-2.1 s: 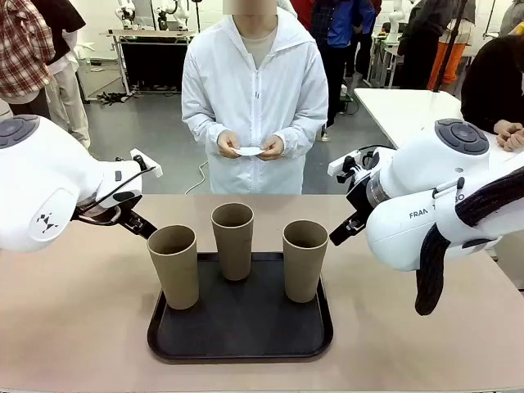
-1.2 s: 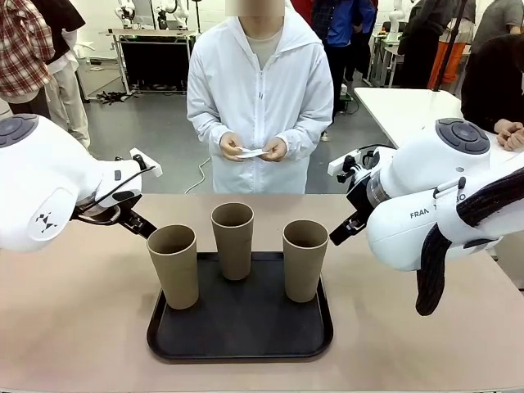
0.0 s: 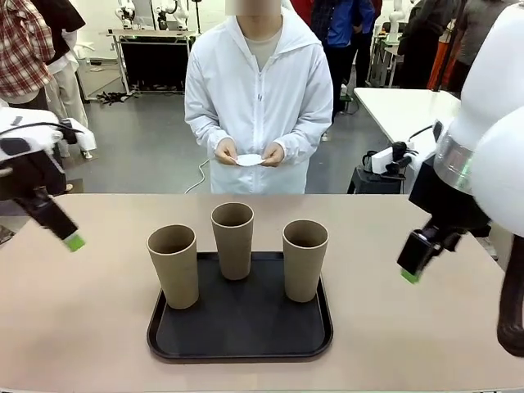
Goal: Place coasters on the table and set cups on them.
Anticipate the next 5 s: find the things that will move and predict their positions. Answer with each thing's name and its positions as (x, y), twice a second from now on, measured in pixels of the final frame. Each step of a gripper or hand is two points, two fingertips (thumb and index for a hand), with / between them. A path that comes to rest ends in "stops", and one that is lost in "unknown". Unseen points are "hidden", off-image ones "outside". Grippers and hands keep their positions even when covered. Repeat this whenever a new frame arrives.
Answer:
white scalloped paper coaster: (249, 160) (243, 160) (243, 163) (246, 162) (247, 161) (250, 161) (254, 170) (248, 208) (247, 220) stops
white scalloped paper coaster: (249, 160) (243, 161) (243, 163) (246, 162) (247, 161) (246, 161) (244, 159) (245, 147) (243, 148) (241, 153) (237, 158)
white scalloped paper coaster: (248, 160) (242, 161) (242, 163) (245, 162) (247, 162) (246, 161) (243, 159) (245, 148) (242, 149) (240, 154) (237, 158)
hand on the left: (235, 158)/(237, 164) (229, 158)/(232, 165) (228, 159)/(231, 165) (231, 159)/(234, 164) (233, 158)/(235, 164) (234, 158)/(236, 164) (232, 153)/(238, 160) (235, 144)/(244, 150) (231, 144)/(241, 151) (228, 150)/(238, 157) (225, 155)/(233, 161)
hand on the right: (263, 157)/(261, 164) (258, 158)/(255, 165) (258, 160)/(256, 166) (260, 159)/(258, 166) (261, 159)/(258, 165) (263, 158)/(261, 165) (270, 166)/(263, 174) (259, 206)/(257, 212) (255, 197)/(257, 202) (251, 164)/(249, 170) (247, 156)/(244, 162)
robot's left gripper: (87, 243)/(63, 222) (71, 251)/(47, 229) (50, 204)/(48, 206) outside/(6, 198) outside/(7, 208) outside/(3, 208) outside/(6, 209) stops
robot's right gripper: (439, 245)/(403, 271) (448, 252)/(411, 280) (448, 244)/(429, 234) (500, 227)/(518, 182) outside (514, 222)/outside (513, 223)/outside (514, 223)/outside (514, 223)/outside (514, 223)/outside (509, 225)/outside

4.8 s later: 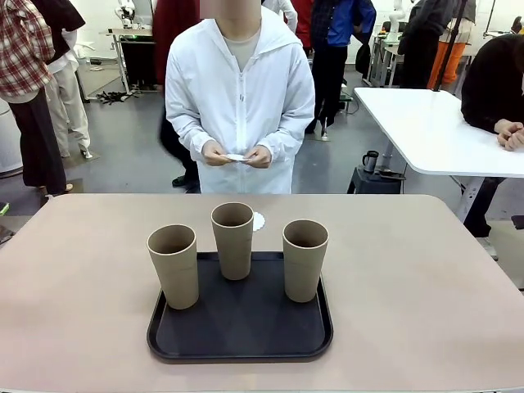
white scalloped paper coaster: (237, 157) (238, 158) (240, 159) (242, 160) (246, 160) (250, 160) (251, 160) stops
white scalloped paper coaster: (236, 157) (238, 158) (239, 159) (241, 160) (245, 160) (248, 160) (250, 160) stops
hand on the left: (224, 154)/(232, 160) (227, 155)/(234, 161) (230, 157)/(236, 162) (233, 158)/(239, 163) (237, 158)/(243, 163) (241, 157)/(247, 162) (242, 157)/(249, 162) stops
hand on the right: (246, 156)/(244, 162) (248, 156)/(245, 162) (250, 156)/(246, 162) (252, 157)/(248, 161) (255, 157)/(251, 162) (257, 158)/(253, 163) (259, 158)/(255, 163) stops
robot's right gripper: (513, 223)/outside (481, 208)/(490, 197) (428, 181)/(421, 199) (424, 183)/(418, 201) (420, 197)/(426, 224) (376, 214)/(384, 246) (349, 226)/(358, 255) (349, 227)/(358, 256) (343, 230)/(350, 257) (333, 232)/(340, 258) (319, 243)/(329, 271)

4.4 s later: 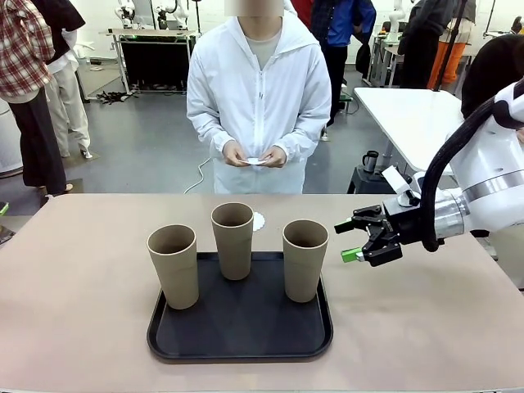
tall tan cup: (304, 260) (304, 260) (304, 260) (304, 260) (304, 260) (303, 260) (303, 254) (300, 219) (293, 186) (297, 174) (289, 156)
robot's right gripper: (335, 232)/(341, 257) (321, 241)/(331, 269) (314, 247)/(325, 276) (307, 253)/(319, 282) (299, 255)/(311, 284) (291, 260)/(301, 285) (289, 261)/(299, 284) (292, 222)/(297, 245) (284, 191)/(286, 214) (287, 183)/(289, 204) (285, 160)/(288, 174)

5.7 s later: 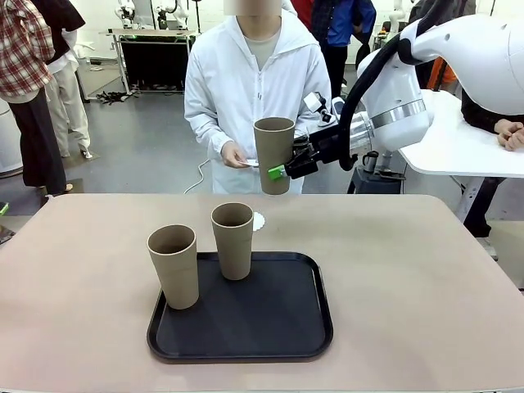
tall tan cup: (274, 156) (273, 158) (268, 161) (262, 166) (255, 170) (253, 176) (251, 182) (245, 188) (244, 189) (245, 191) (246, 193)
robot's right gripper: (269, 161)/(269, 174) (265, 165)/(267, 179) (266, 166)/(268, 180) (261, 169)/(263, 182) (250, 174)/(251, 187) (248, 176)/(249, 189) (246, 187)/(248, 200) (239, 191)/(242, 204) (239, 192)/(242, 206) (240, 196)/(244, 209) (239, 197)/(243, 210)

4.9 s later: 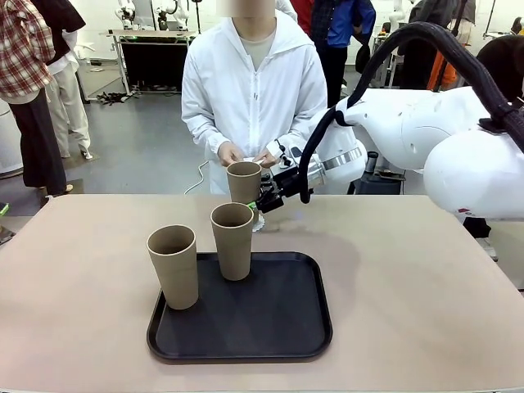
robot's right gripper: (239, 197)/(243, 210) (239, 198)/(243, 211) (240, 198)/(246, 213) (241, 198)/(247, 213) (245, 204)/(250, 217) (251, 200)/(256, 213) (258, 198)/(262, 211) (282, 197)/(275, 208) (327, 206)/(304, 217) (320, 184)/(284, 194) (324, 180)/(287, 189)

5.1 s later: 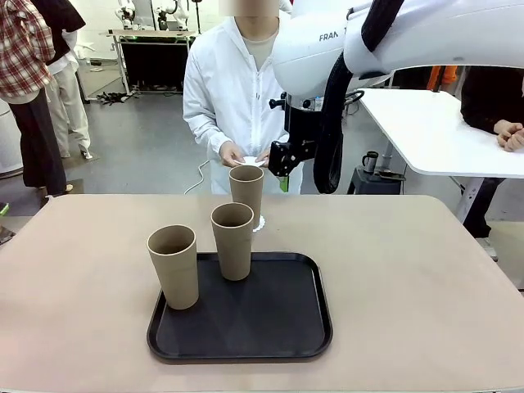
white scalloped paper coaster: (252, 161) (252, 162) (252, 162) (251, 162) (251, 163) (251, 163) (253, 163) (257, 164) (312, 183) (361, 205) (382, 223)
hand on the right: (256, 160)/(258, 166) (257, 160)/(259, 166) (257, 161)/(259, 166) (256, 161)/(259, 167) (256, 161)/(259, 167) (257, 161)/(259, 167) (262, 162)/(262, 168) (266, 162)/(263, 168) (320, 179)/(323, 183) (367, 199)/(372, 199) (385, 216)/(380, 212)
robot's right gripper: (322, 180)/(285, 189) (319, 178)/(282, 188) (320, 178)/(283, 187) (334, 180)/(295, 184) (419, 169)/(389, 144) (455, 185)/(450, 156) (474, 212)/(476, 178) (481, 209)/(489, 173) stops

